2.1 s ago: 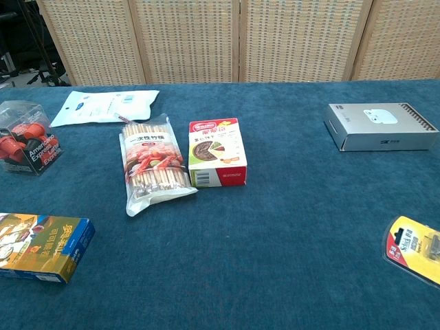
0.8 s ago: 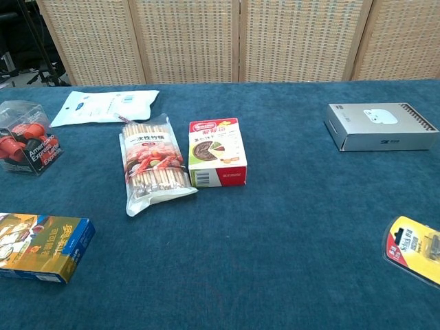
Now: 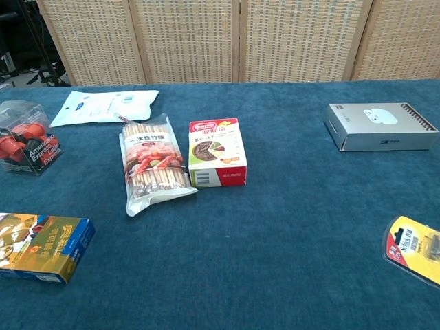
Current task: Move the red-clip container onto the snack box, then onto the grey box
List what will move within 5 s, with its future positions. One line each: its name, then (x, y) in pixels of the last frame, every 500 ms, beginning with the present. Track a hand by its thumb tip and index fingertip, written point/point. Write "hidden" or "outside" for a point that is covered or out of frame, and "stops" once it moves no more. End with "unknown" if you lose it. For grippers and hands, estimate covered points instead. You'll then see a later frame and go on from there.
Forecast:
clear plastic container with red pieces: (26, 138) (26, 138) (26, 137) (28, 130) (56, 109) (124, 90) (198, 98) (221, 111) (213, 116) (217, 118) (217, 118)
left robot hand: outside (0, 124)/(14, 82) (0, 133)/(31, 100) (5, 133)/(37, 101) (36, 115)/(61, 77) (107, 96)/(129, 57) (187, 103)/(204, 66) (212, 114)/(230, 77) (203, 116)/(226, 81) (198, 120)/(234, 68) (190, 76)/(220, 15)

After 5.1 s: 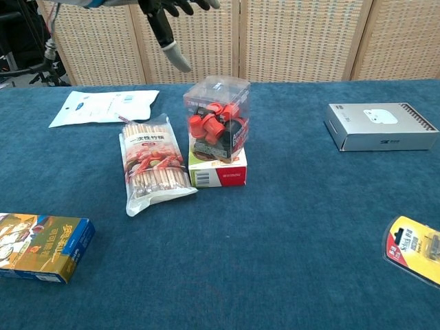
clear plastic container with red pieces: (217, 118) (217, 118) (217, 118) (217, 118) (217, 118) (217, 118) (217, 118) (217, 118) (218, 118) (225, 119) (239, 118)
left robot hand: (189, 70)/(218, 8) (63, 65)/(59, 0) outside outside outside outside outside outside outside outside outside
right robot hand: outside outside outside (439, 89)/(404, 47) (374, 95)/(340, 48) (285, 103)/(253, 49) (243, 122)/(215, 69) (209, 123)/(184, 72) (206, 129)/(185, 83) (217, 125)/(205, 89) (224, 122)/(215, 91)

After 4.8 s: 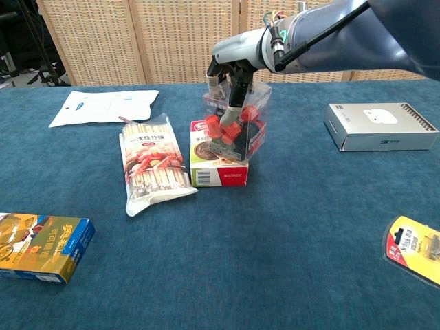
clear plastic container with red pieces: (237, 120) (242, 114) (262, 92) (312, 72) (347, 68) (373, 72) (385, 82) (384, 89) (387, 95) stops
right robot hand: (223, 124)/(214, 94) (226, 117)/(217, 85) (246, 98)/(236, 65) (295, 76)/(288, 49) (330, 69)/(326, 46) (355, 73)/(353, 49) (364, 79)/(365, 55) (364, 82)/(366, 60) (365, 85)/(365, 60) (356, 81)/(349, 35) (350, 71)/(330, 13)

